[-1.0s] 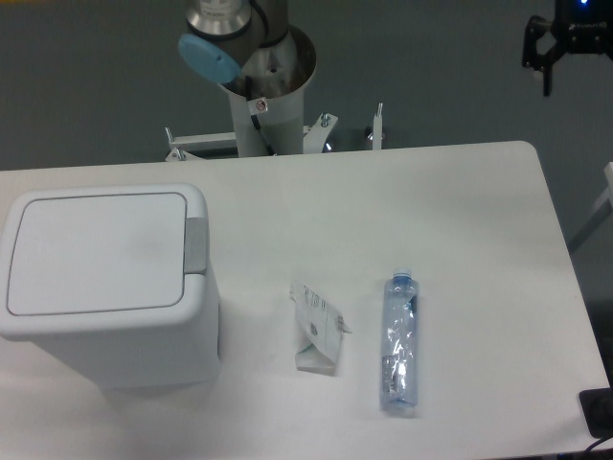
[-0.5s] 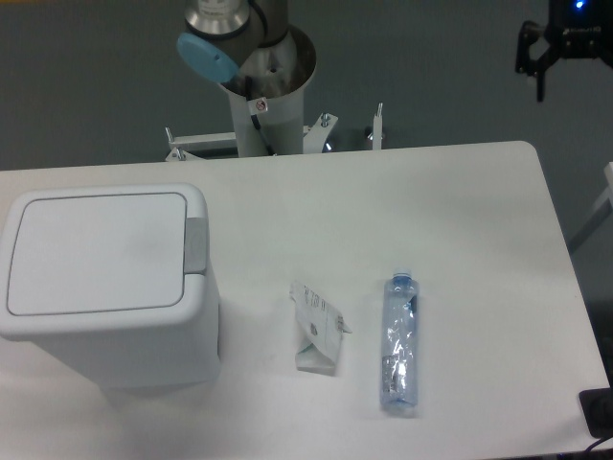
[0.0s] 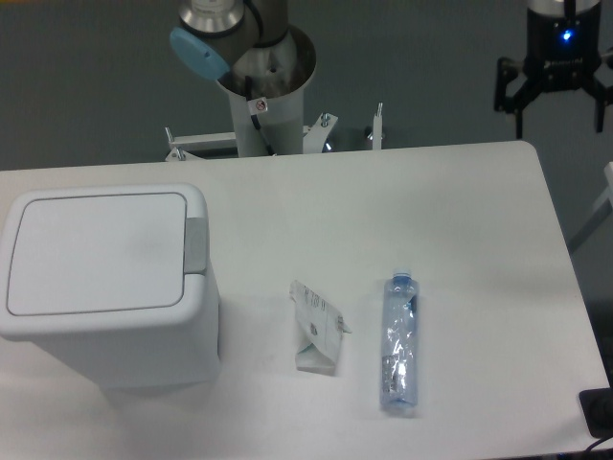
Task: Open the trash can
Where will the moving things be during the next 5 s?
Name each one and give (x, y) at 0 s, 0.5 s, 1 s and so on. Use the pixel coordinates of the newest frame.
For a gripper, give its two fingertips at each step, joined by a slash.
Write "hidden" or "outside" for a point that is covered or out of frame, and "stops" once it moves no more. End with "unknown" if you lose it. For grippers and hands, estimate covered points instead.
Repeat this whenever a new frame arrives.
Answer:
white trash can lid: (98, 253) (98, 253) (98, 253) (98, 253) (98, 253) (98, 253) (98, 253) (98, 253) (98, 253) (82, 244) (34, 229)
gripper: (595, 127)/(522, 134) (533, 189)/(464, 208) (370, 243)/(304, 250) (281, 261)/(214, 261) (267, 260)/(200, 259) (261, 259)/(194, 257) (263, 262)/(196, 260) (266, 262)/(198, 260) (265, 263)/(198, 261) (269, 265)/(202, 265) (285, 262)/(216, 261)

